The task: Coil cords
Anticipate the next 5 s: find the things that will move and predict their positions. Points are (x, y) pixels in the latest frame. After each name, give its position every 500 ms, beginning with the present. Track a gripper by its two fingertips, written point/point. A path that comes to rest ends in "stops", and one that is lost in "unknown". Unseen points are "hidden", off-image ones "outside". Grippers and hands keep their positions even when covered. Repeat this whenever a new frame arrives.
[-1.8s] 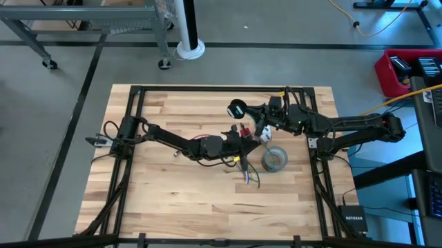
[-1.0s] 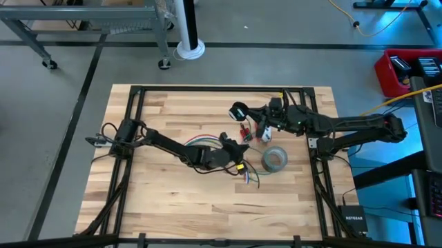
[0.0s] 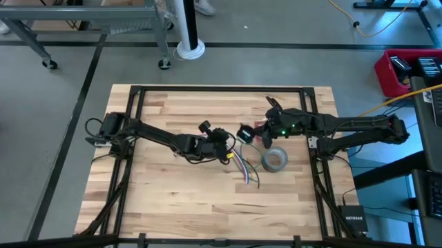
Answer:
robot's left gripper: (227, 132)/(227, 132) (228, 132)/(228, 132) (235, 131)/(235, 131) (235, 130)/(235, 130) (234, 136)/(234, 136) (247, 138)/(247, 138) (246, 145)/(246, 145) (238, 144)/(238, 144) (237, 143)/(237, 145) (234, 144)/(236, 148) (232, 145)/(235, 149)
robot's right gripper: (251, 133)/(251, 133) (252, 136)/(252, 136) (253, 140)/(253, 140) (249, 141)/(249, 141) (249, 134)/(249, 134) (248, 129)/(248, 129) (241, 123)/(241, 123) stops

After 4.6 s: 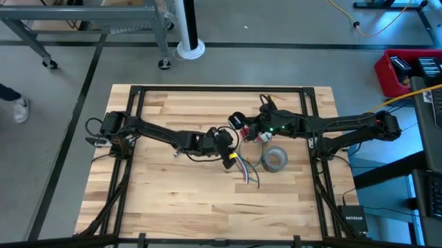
robot's left gripper: (232, 144)/(235, 148) (231, 144)/(234, 148) (242, 141)/(244, 146) (246, 138)/(248, 142) (250, 134)/(253, 138) (250, 136)/(252, 141) (244, 138)/(244, 139) (238, 137)/(238, 137) (234, 131)/(234, 131) (238, 128)/(238, 128) (240, 128)/(240, 128)
robot's right gripper: (243, 119)/(243, 119) (240, 122)/(240, 122) (237, 117)/(238, 117) (237, 117)/(237, 117) (236, 116)/(236, 116) (236, 116)/(236, 116) (237, 117)/(237, 117) (250, 116)/(250, 116) (255, 128)/(255, 128) (260, 132)/(260, 132) (259, 135)/(259, 135)

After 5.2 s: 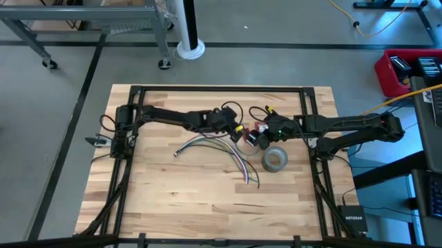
robot's left gripper: (237, 124)/(237, 124) (241, 122)/(241, 122) (243, 116)/(243, 116) (241, 119)/(241, 119) (233, 122)/(233, 122) (241, 129)/(241, 129) (245, 126)/(245, 126) (246, 134)/(246, 134) (239, 131)/(239, 131) (234, 128)/(234, 129) (227, 131)/(229, 135)
robot's right gripper: (258, 136)/(258, 136) (258, 135)/(258, 135) (258, 135)/(258, 135) (258, 134)/(258, 134) (259, 128)/(259, 128) (254, 124)/(255, 124) (249, 128)/(249, 128) (243, 124)/(244, 124) (245, 115)/(245, 115) stops

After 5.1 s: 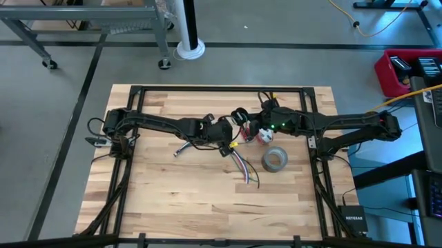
robot's left gripper: (225, 131)/(228, 135) (219, 138)/(222, 141) (231, 144)/(233, 146) (233, 148)/(234, 151) (240, 146)/(241, 149) (245, 147)/(246, 150) (250, 144)/(251, 147) (254, 141)/(255, 144) (246, 142)/(247, 142) (238, 139)/(238, 139) (228, 136)/(228, 136)
robot's right gripper: (245, 115)/(246, 115) (250, 115)/(250, 115) (256, 124)/(256, 124) (253, 131)/(253, 131) (248, 130)/(248, 130) (245, 126)/(245, 126) (244, 125)/(244, 125) (244, 125)/(244, 125) (244, 127)/(244, 126) (247, 129)/(247, 128) (254, 129)/(254, 129)

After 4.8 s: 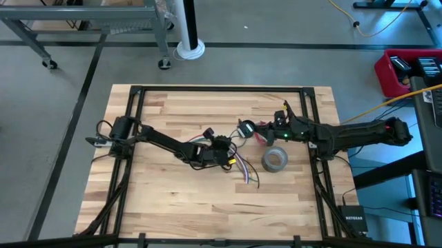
robot's left gripper: (230, 138)/(231, 138) (227, 129)/(227, 129) (232, 135)/(232, 135) (232, 135)/(232, 135) (227, 136)/(227, 136) (234, 125)/(234, 125) (236, 130)/(236, 130) (242, 130)/(242, 130) (246, 130)/(246, 130) (246, 135)/(246, 135) (236, 136)/(236, 136)
robot's right gripper: (252, 128)/(252, 128) (254, 133)/(254, 133) (255, 135)/(255, 134) (255, 136)/(255, 136) (254, 136)/(254, 136) (256, 132)/(256, 132) (255, 127)/(255, 127) (250, 124)/(250, 124) (244, 123)/(244, 123) (239, 121)/(239, 121) (240, 119)/(240, 119)

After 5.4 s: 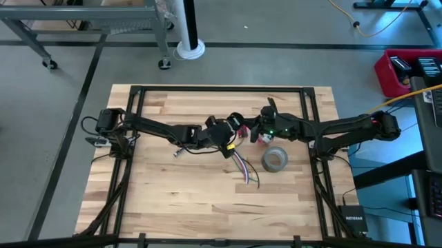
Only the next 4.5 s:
robot's left gripper: (233, 133)/(234, 134) (224, 137)/(227, 141) (222, 139)/(225, 143) (230, 135)/(232, 137) (229, 134)/(231, 135) (233, 131)/(234, 133) (230, 132)/(230, 133) (223, 135)/(223, 135) (215, 141)/(218, 145) (221, 140)/(225, 145)

